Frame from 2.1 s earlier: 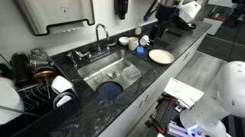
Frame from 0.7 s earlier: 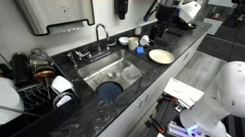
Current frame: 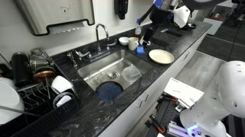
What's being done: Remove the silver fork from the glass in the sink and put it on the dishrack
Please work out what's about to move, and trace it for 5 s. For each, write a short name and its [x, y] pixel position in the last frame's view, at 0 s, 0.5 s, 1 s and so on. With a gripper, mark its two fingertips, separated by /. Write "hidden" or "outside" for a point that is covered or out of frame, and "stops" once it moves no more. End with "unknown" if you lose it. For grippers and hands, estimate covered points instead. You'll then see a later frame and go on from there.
gripper: [150, 36]/[144, 45] [135, 48]/[134, 57] [122, 58]/[126, 70] [120, 60]/[124, 72] [112, 59]/[118, 72] [103, 65]/[110, 77] [100, 64]/[109, 74] [101, 62]/[110, 72] stops

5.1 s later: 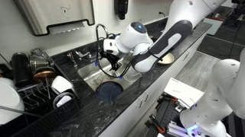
silver fork: [99, 76] [99, 76] [99, 76] [99, 76] [99, 76] [97, 76] [96, 75] [98, 66] [100, 67] [102, 65] [99, 70]
gripper: [101, 60]/[110, 69] [101, 65]/[110, 73] [98, 67]/[107, 74] [97, 69]/[106, 76] [98, 71]/[102, 75] [100, 72]/[100, 73] [98, 72]/[98, 73] [101, 60]/[101, 60] [102, 63]/[102, 63] [105, 59]/[106, 59] [102, 65]/[103, 66]

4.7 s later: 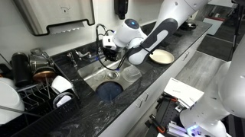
silver fork: [103, 65] [95, 73] [96, 70] [97, 67] [98, 64] [98, 66] [101, 56] [106, 54] [107, 53] [105, 51] [99, 59]
gripper: [105, 60]/[106, 60] [98, 68]/[99, 68] [99, 64]/[100, 64] [102, 59]/[103, 59] [102, 59]/[102, 59] [103, 58]/[103, 58] [105, 48]/[105, 48] [111, 43]/[111, 43] [112, 42]/[113, 42] [108, 41]/[108, 41] [103, 45]/[103, 45]

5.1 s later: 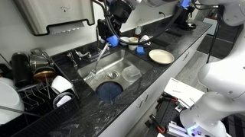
silver fork: [97, 61] [80, 71] [64, 82] [48, 90] [49, 86] [49, 88] [48, 91] [47, 94] [46, 97] [48, 99] [49, 100]
gripper: [100, 47]/[101, 47] [84, 52]/[84, 52] [59, 65]/[60, 65] [51, 71]/[52, 71] [52, 70]/[53, 70] [50, 74]/[51, 74] [51, 76]/[52, 76] [49, 84]/[50, 84] [42, 90]/[43, 89] [36, 93]/[48, 90] [31, 89]/[58, 82]

